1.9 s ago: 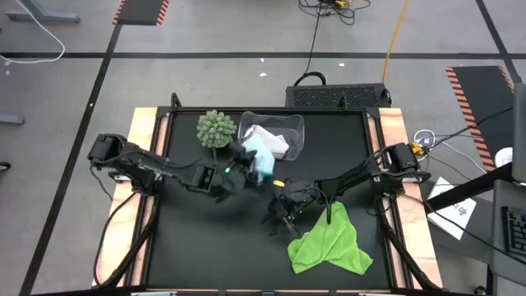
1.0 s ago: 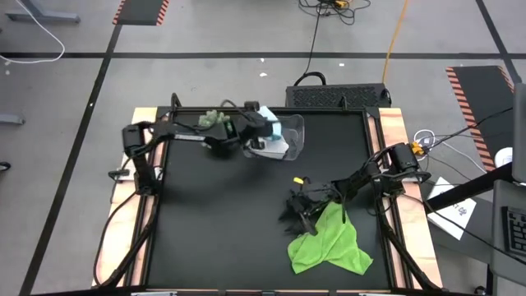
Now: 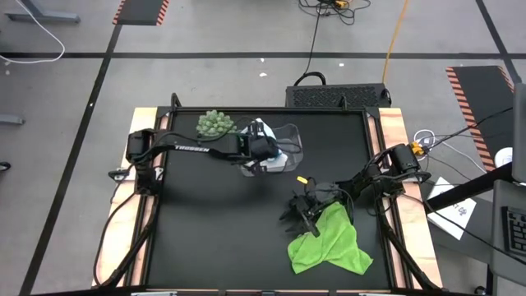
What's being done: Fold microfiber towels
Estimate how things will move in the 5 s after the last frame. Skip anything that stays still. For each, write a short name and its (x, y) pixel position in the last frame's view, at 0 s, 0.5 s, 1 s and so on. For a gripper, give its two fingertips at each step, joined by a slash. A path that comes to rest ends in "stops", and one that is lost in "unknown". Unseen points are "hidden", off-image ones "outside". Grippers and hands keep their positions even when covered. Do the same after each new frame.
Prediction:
light blue towel: (265, 143) (266, 148) (265, 155) (265, 157) (263, 157) (261, 157) (259, 157) stops
left gripper: (278, 146)/(278, 157) (270, 130)/(270, 146) (265, 145)/(263, 156) (262, 145)/(260, 156) (257, 146)/(254, 157) (256, 147)/(252, 157) (259, 148)/(256, 158) (262, 151)/(258, 162) (263, 154)/(260, 164) (253, 171)/(251, 180) (232, 191)/(232, 198)
right gripper: (279, 219)/(287, 233) (279, 220)/(288, 234) (278, 215)/(284, 229) (276, 213)/(283, 226) (277, 213)/(283, 226) (276, 212)/(282, 225) (275, 210)/(281, 223) (275, 210)/(281, 223) (275, 210)/(281, 223) (277, 212)/(282, 225) (285, 210)/(290, 224)

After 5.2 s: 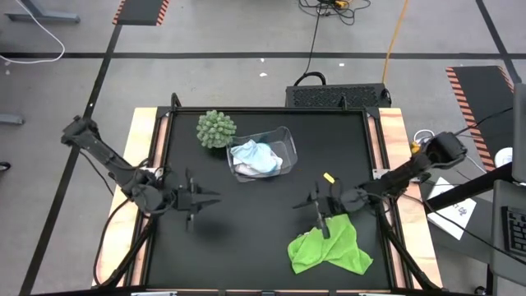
left gripper: (221, 194)/(221, 201) (221, 206)/(221, 212) (223, 210)/(222, 215) (223, 211)/(221, 217) (221, 218)/(219, 223) (222, 217)/(220, 222) (223, 215)/(221, 220) (223, 215)/(222, 220) (222, 216)/(220, 222) (227, 226)/(224, 232) (236, 234)/(233, 239)
right gripper: (292, 207)/(297, 222) (302, 215)/(306, 233) (305, 221)/(307, 238) (307, 225)/(309, 243) (307, 235)/(312, 251) (307, 237)/(313, 252) (306, 237)/(312, 253) (304, 238)/(311, 254) (303, 237)/(310, 253) (307, 236)/(312, 252) (311, 227)/(315, 244)

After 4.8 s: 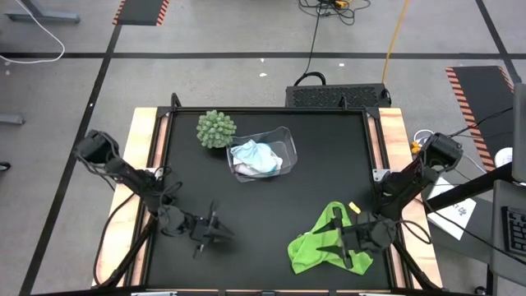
left gripper: (234, 234)/(232, 240) (238, 233)/(236, 238) (242, 232)/(240, 237) (257, 235)/(254, 241) (278, 242)/(273, 251) (293, 249)/(284, 266) (301, 250)/(292, 268) (303, 252)/(296, 266) (301, 253)/(297, 260) (293, 245)/(291, 249) (287, 234)/(285, 237)
right gripper: (312, 233)/(316, 249) (310, 220)/(314, 235) (308, 207)/(312, 222) (307, 201)/(312, 216) (308, 201)/(314, 215) (311, 201)/(317, 214) stops

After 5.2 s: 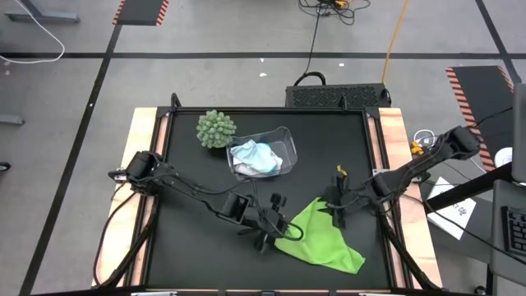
green microfiber towel: (318, 238) (318, 238) (317, 238) (316, 238) (310, 209) (302, 187) (294, 195) (283, 224) (277, 241) stops
left gripper: (286, 229)/(284, 233) (285, 230)/(283, 233) (284, 230)/(282, 233) (283, 230)/(281, 234) (283, 199)/(282, 202) (281, 177)/(280, 179) (271, 194)/(270, 197) (258, 234)/(256, 236) (253, 256)/(247, 262) (255, 248)/(247, 260) (254, 232)/(249, 246)
right gripper: (316, 199)/(316, 210) (315, 200)/(316, 208) (313, 200)/(315, 206) (312, 201)/(314, 203) (320, 180)/(321, 183) (326, 167)/(326, 170) (324, 184)/(324, 187) (318, 223)/(318, 226) (314, 245)/(314, 248) (312, 251)/(314, 257) (307, 244)/(311, 256)

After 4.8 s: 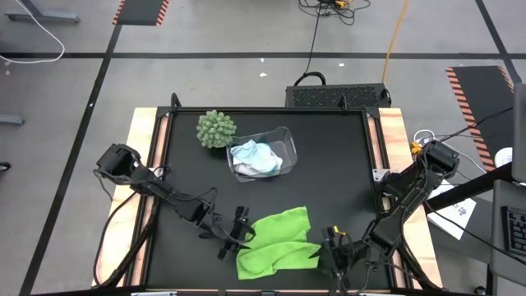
green microfiber towel: (276, 244) (276, 244) (276, 244) (276, 244) (276, 244) (281, 236) (288, 221) (290, 218) stops
left gripper: (256, 234)/(251, 248) (251, 228)/(247, 242) (249, 229)/(242, 243) (248, 230)/(242, 245) (247, 230)/(242, 245) (247, 230)/(242, 245) (249, 228)/(244, 242) (252, 224)/(247, 240) (255, 220)/(250, 237) (258, 219)/(253, 236) (263, 223)/(257, 239)
right gripper: (310, 257)/(316, 267) (302, 225)/(303, 238) (301, 211)/(304, 226) (300, 209)/(304, 222) (300, 210)/(302, 215) (302, 201)/(304, 205) (309, 187)/(311, 193) (311, 192)/(312, 201) (311, 202)/(311, 213) (312, 209)/(312, 221) (315, 212)/(314, 224)

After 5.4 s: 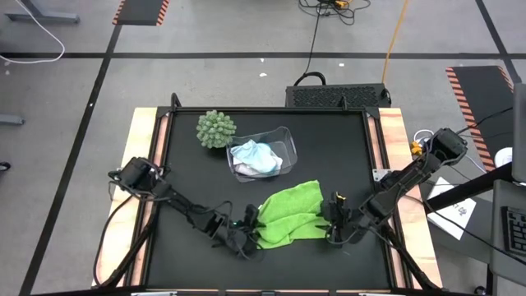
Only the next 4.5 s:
green microfiber towel: (291, 215) (291, 215) (292, 214) (291, 210) (290, 206) (290, 190) (289, 171) (288, 172) (278, 198) (269, 223)
left gripper: (266, 226)/(261, 242) (268, 229)/(264, 238) (270, 225)/(267, 229) (265, 214)/(264, 217) (261, 202)/(260, 205) (253, 185)/(253, 187) (244, 166)/(244, 169) (243, 169)/(243, 172) (240, 208)/(239, 211) (236, 247)/(235, 250)
right gripper: (316, 215)/(316, 226) (318, 216)/(316, 227) (319, 216)/(317, 228) (320, 213)/(319, 221) (320, 210)/(320, 214) (326, 185)/(326, 188) (333, 155)/(333, 157) (332, 160)/(332, 162) (320, 202)/(320, 205) (307, 244)/(307, 248)

